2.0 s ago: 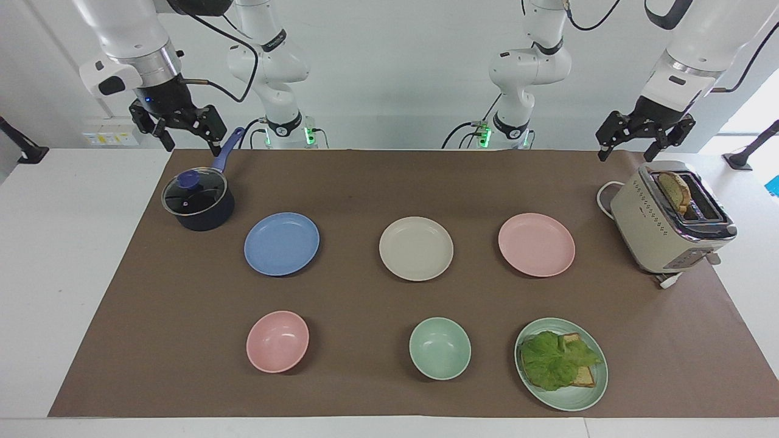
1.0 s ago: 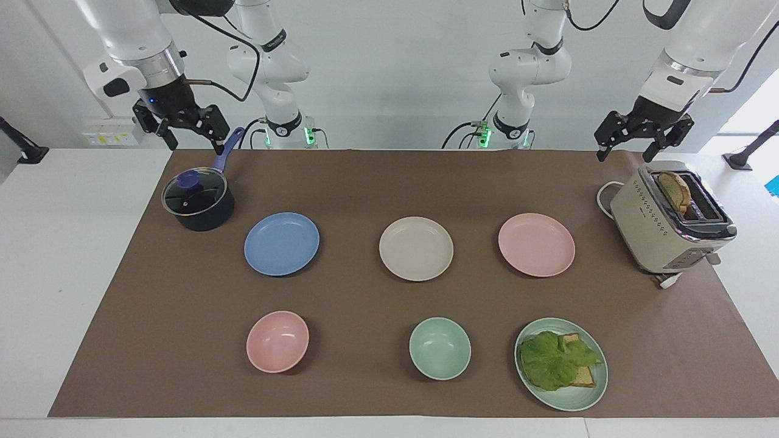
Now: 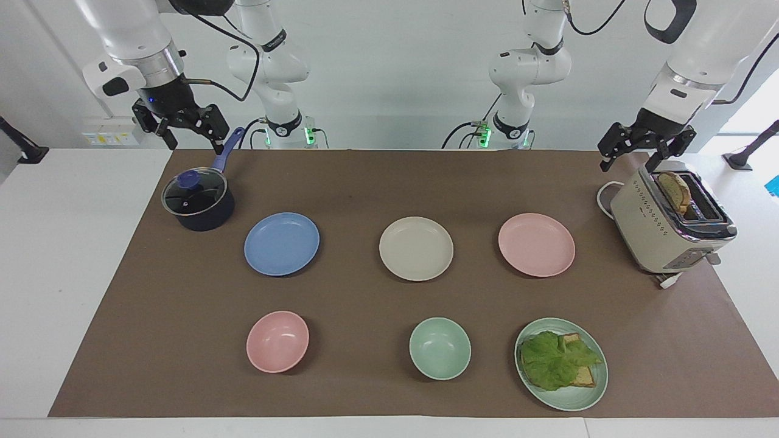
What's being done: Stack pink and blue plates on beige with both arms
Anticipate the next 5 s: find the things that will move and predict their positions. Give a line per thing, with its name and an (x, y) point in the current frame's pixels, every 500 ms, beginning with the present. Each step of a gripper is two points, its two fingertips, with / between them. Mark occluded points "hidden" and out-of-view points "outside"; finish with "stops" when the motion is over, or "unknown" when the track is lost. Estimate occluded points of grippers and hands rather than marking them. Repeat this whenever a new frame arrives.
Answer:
pink plate: (537, 245) (537, 245) (537, 245) (537, 245) (537, 245) (537, 245) (539, 245) (542, 238) (516, 220) (451, 222) (420, 232)
robot's left gripper: (607, 168)/(649, 168) (603, 208)/(642, 206) (582, 228)/(617, 226) (564, 239)/(596, 238) (557, 241)/(588, 241) (563, 245)/(583, 245) (576, 247)/(577, 247) (589, 239)/(590, 239) (558, 220)/(559, 220) (482, 220)/(483, 220) (455, 240)/(457, 240)

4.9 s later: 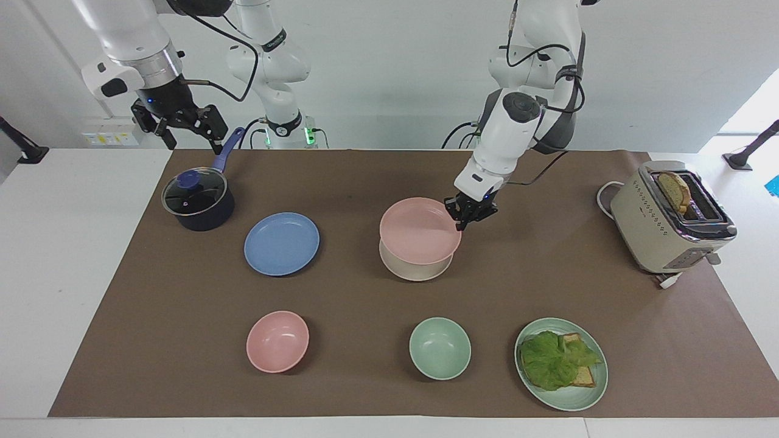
pink plate: (420, 230) (419, 236) (417, 245) stops
robot's left gripper: (457, 236)/(458, 236) (454, 244)/(455, 244) (454, 245)/(455, 245) (454, 246)/(455, 246) (456, 247)/(457, 247) (448, 247)/(468, 248) (476, 249)/(510, 249) (536, 227)/(571, 227) (563, 175)/(603, 177) (576, 145)/(618, 147) (577, 144)/(618, 146)
robot's right gripper: (174, 146)/(218, 151) (174, 146)/(217, 151) (174, 146)/(217, 151) (174, 146)/(217, 151) (174, 146)/(217, 151) (175, 145)/(218, 150) (176, 145)/(219, 150) (176, 145)/(219, 150) (177, 146)/(219, 151) (194, 182)/(234, 186) (218, 224)/(253, 226)

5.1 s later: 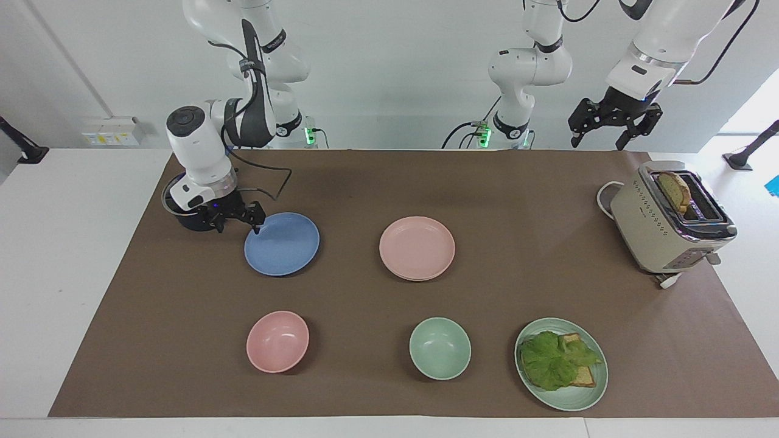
blue plate: (281, 243) (281, 243) (281, 243) (287, 241) (324, 223) (395, 230) (416, 238) (419, 241) stops
robot's right gripper: (222, 230)/(256, 232) (231, 244)/(256, 244) (239, 244)/(255, 244) (250, 242)/(251, 242) (279, 221)/(281, 221) (360, 225)/(361, 225) (378, 239)/(380, 239) (380, 242)/(381, 242) (371, 244)/(389, 242) (303, 219)/(339, 219) (221, 174)/(258, 179)

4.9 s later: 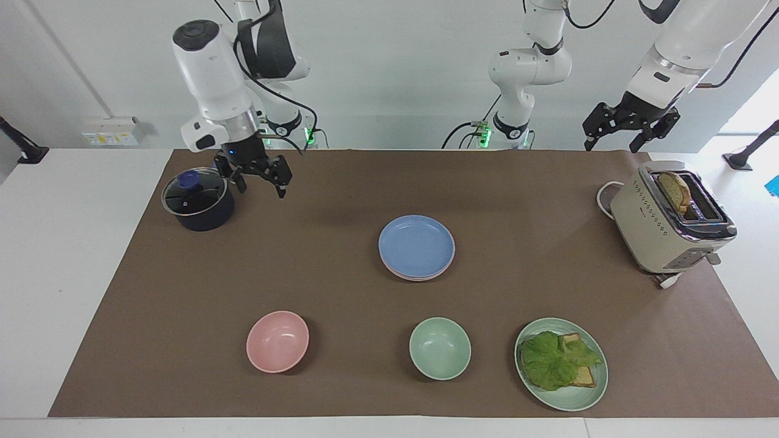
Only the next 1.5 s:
robot's right gripper: (244, 190)/(281, 195) (180, 148)/(220, 155) stops

